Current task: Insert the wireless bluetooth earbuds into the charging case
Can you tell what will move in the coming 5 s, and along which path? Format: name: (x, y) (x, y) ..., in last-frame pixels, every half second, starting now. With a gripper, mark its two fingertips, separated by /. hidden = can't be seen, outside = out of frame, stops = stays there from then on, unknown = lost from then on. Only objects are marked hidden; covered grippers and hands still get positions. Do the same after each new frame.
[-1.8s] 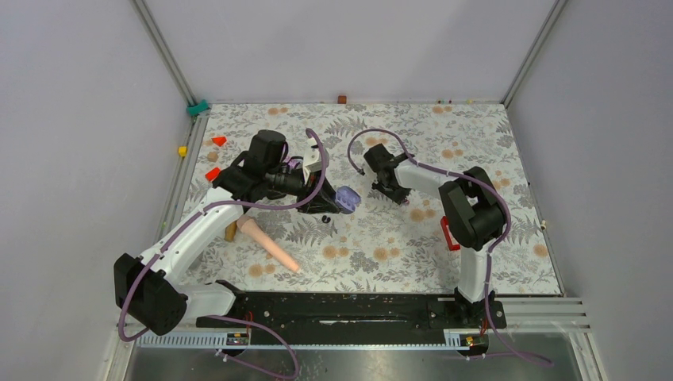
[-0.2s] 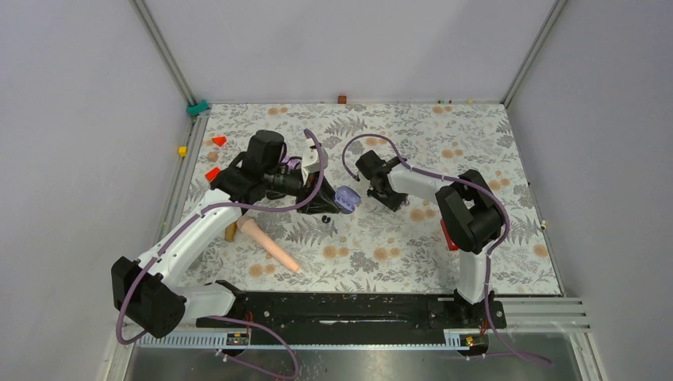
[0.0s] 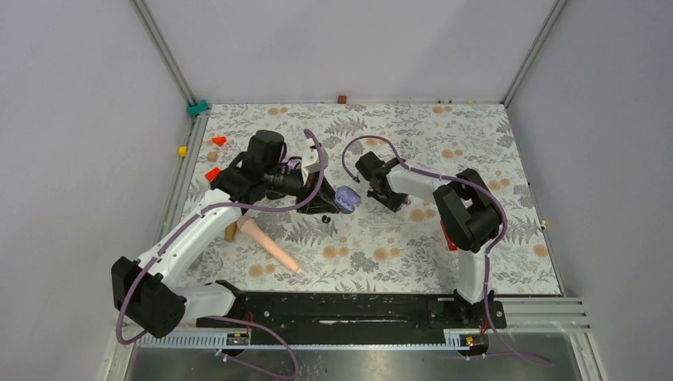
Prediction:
purple earbud: (407, 201) (410, 199) (412, 199) (412, 199) (412, 199) (412, 199) (412, 199) (413, 198) (416, 196) stops
robot's right gripper: (400, 207)/(404, 202) (406, 202)/(408, 200) (409, 198)/(409, 197) (407, 197)/(411, 191) (408, 201)/(412, 195) (411, 206)/(414, 200) (409, 205)/(413, 198) (409, 198)/(411, 195) (413, 194)/(413, 194) (422, 191)/(422, 191) (417, 199)/(425, 189)

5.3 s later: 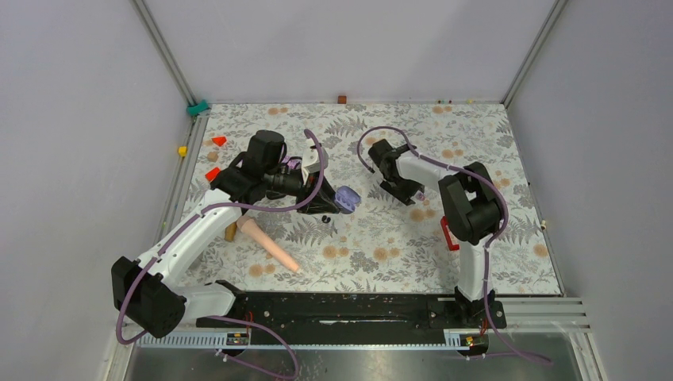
purple earbud: (421, 196) (421, 196) (420, 196) hidden hidden (399, 214) hidden (396, 212) (390, 204) hidden hidden
robot's right gripper: (415, 202)/(422, 192) (417, 202)/(426, 191) (420, 203)/(425, 193) (424, 205)/(426, 194) (425, 200)/(425, 195) (402, 215)/(403, 210) (384, 202)/(391, 194) (391, 221)/(404, 216) (384, 216)/(398, 213) (360, 203)/(372, 198) (357, 209)/(366, 199)

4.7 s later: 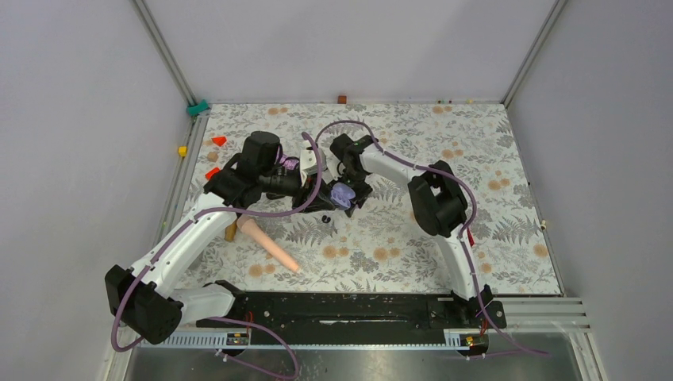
purple earbud: hidden hidden hidden hidden hidden hidden hidden (356, 202) (360, 207) (376, 223) (382, 229)
robot's right gripper: (350, 215)/(360, 207) (358, 197)/(366, 187) (361, 203)/(368, 195) (353, 210)/(359, 199) (353, 201)/(359, 192) (358, 197)/(362, 190) (362, 194)/(363, 191) (365, 180)/(367, 178) (356, 205)/(359, 205) (376, 204)/(382, 202) (387, 218)/(390, 209)

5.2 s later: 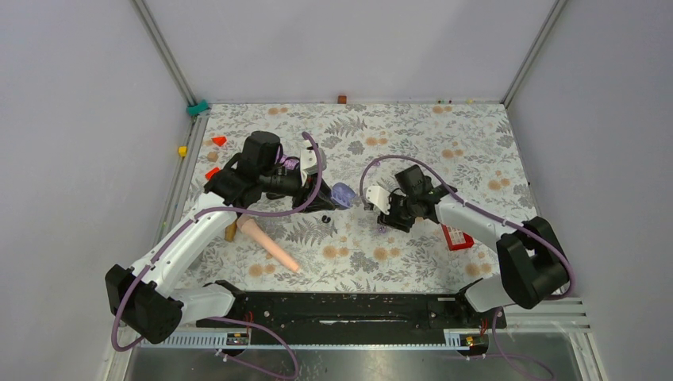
robot's right gripper: (392, 226)/(393, 213) (391, 230)/(391, 222) (388, 242)/(386, 228) (384, 238)/(382, 229) (383, 235)/(380, 227) (381, 232)/(378, 223) (380, 226)/(378, 218) (382, 223)/(381, 215) (384, 219)/(384, 209) (381, 223)/(381, 212) (383, 227)/(383, 216)

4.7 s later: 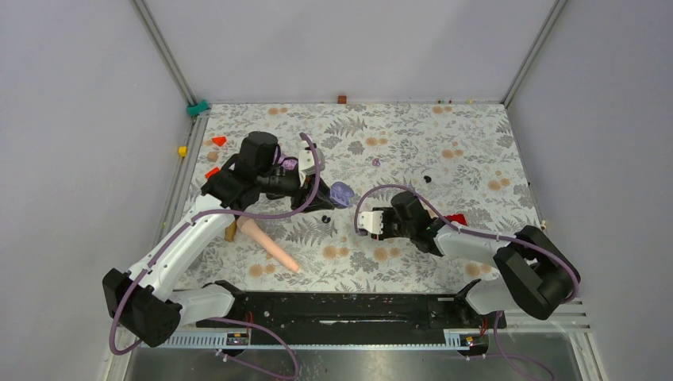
robot's right gripper: (382, 224)/(382, 213) (382, 225)/(382, 214) (380, 221)/(380, 210) (383, 213)/(383, 208) (384, 213)/(384, 210) (375, 171)/(376, 166) (375, 205)/(377, 202) (374, 202)/(376, 200) (374, 208)/(377, 205) (375, 217)/(378, 214) (371, 222)/(374, 219)

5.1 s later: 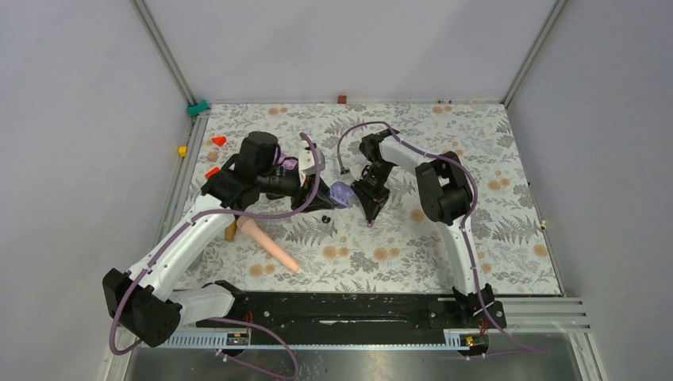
purple earbud: (369, 224) (365, 227) (363, 230) (365, 231) (367, 231) (367, 231) (367, 231) (363, 230) (363, 218) (368, 199) (369, 193)
robot's right gripper: (369, 221)/(372, 219) (364, 224)/(367, 223) (364, 227)/(367, 226) (365, 228)/(367, 227) (374, 228)/(378, 227) (374, 228)/(379, 229) (369, 228)/(373, 229) (367, 229)/(368, 229) (365, 220)/(365, 220) (383, 183)/(384, 183) (387, 166)/(387, 166)

